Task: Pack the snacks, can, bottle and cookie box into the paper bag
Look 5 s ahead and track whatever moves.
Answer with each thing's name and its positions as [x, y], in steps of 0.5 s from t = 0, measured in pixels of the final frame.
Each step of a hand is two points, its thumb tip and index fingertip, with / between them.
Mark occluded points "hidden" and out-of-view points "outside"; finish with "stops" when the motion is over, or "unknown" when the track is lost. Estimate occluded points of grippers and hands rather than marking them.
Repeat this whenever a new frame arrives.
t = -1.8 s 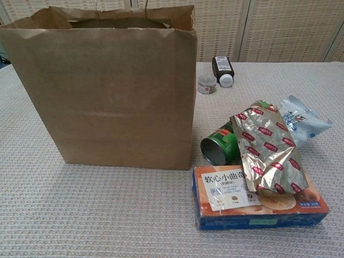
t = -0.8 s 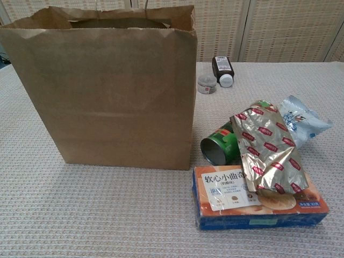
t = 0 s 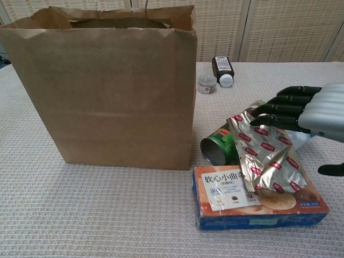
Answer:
silver foil snack pouch with red logos: [267, 150] [261, 153] [268, 151] [279, 121] [297, 11] hidden [133, 12] hidden hidden hidden hidden
five-fingered robot hand: [319, 170]/[251, 123] [302, 169]/[235, 130] [300, 156]/[254, 127] [299, 145]/[269, 125] outside outside outside outside outside [312, 75]/[283, 34] [330, 140]/[296, 90]

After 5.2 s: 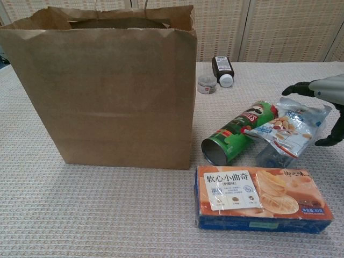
light blue snack packet: [291, 126] [277, 128] [294, 68] hidden hidden [142, 4] [150, 13] [153, 28] hidden hidden hidden
green Pringles can: [239, 133] [232, 130] [246, 136] [242, 134] stops
five-fingered robot hand: [316, 144]/[282, 94] [283, 139]/[267, 113] [292, 79]/[284, 49] outside outside [137, 8]/[128, 0] [146, 6]/[121, 0] [121, 1]/[110, 0] outside outside [308, 54]/[277, 13]

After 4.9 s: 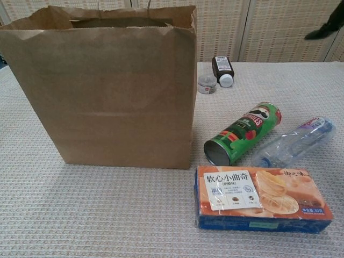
green Pringles can: [242, 134] [242, 134] [242, 134] [241, 134] [244, 129] [267, 46] hidden hidden hidden [129, 0] [131, 0]
five-fingered robot hand: [305, 38]/[277, 0] [317, 117]/[276, 65] [282, 133]/[250, 87] [253, 140]/[225, 98] [245, 144]/[228, 114] [258, 64]/[262, 22] outside outside outside outside outside

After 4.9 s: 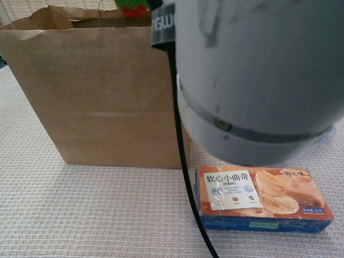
green Pringles can: [130, 0] [135, 1] [132, 2] [135, 4] [138, 7] hidden hidden hidden hidden hidden hidden
five-fingered robot hand: outside outside outside outside outside outside outside outside [343, 104]/[323, 53] [341, 147]/[294, 100] [322, 159]/[273, 115]

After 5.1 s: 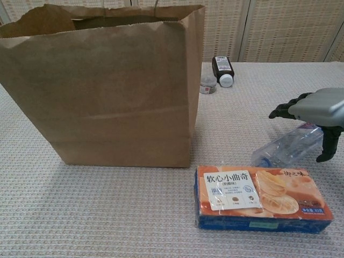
clear plastic bottle: [293, 144] [293, 146] [305, 90] [329, 3] hidden hidden hidden hidden hidden [129, 3] hidden
five-fingered robot hand: [317, 160]/[269, 117] [296, 157]/[277, 139] [303, 103]/[297, 86] outside outside outside outside outside outside outside outside

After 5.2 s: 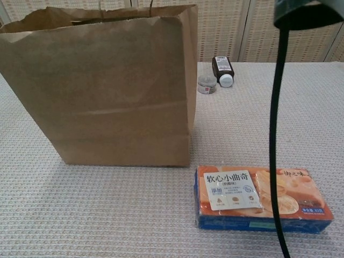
orange and blue cookie box: [261, 199] [261, 199] [261, 199] [261, 199] [261, 199] [261, 199] [261, 199] [259, 197] [254, 194] [253, 190] [258, 178]
five-fingered robot hand: outside outside [343, 78]/[308, 22] [334, 126]/[266, 68] [326, 188]/[248, 121] [324, 227]/[249, 157] [301, 230]/[242, 160] [287, 225]/[239, 157] [271, 218]/[234, 155] [253, 214]/[222, 154] [256, 202]/[231, 143]

